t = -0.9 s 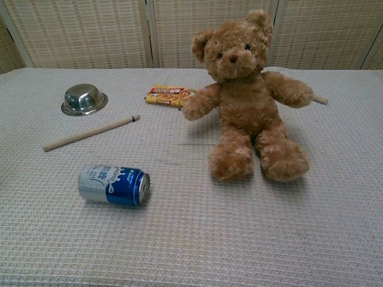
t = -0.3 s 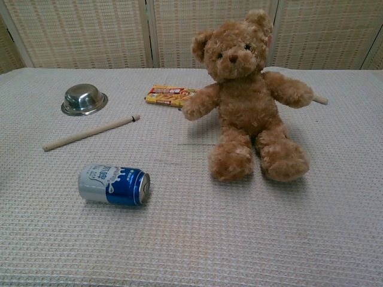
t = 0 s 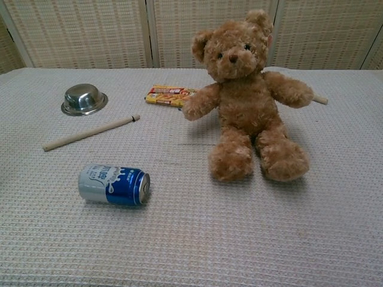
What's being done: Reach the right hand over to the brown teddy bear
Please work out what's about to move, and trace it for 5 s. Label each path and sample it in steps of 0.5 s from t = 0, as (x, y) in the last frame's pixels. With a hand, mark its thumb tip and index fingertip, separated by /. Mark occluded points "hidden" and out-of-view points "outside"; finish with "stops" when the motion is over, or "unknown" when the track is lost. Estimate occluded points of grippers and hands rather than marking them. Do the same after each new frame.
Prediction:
right robot hand: outside (376, 135)/(357, 88) (327, 131)/(311, 91) (317, 115)/(304, 83) (304, 112)/(293, 81) (301, 111)/(294, 86) (302, 104)/(299, 85) (303, 103)/(302, 85) (305, 106)/(303, 88) (305, 104)/(305, 89) (307, 95)/(307, 82)

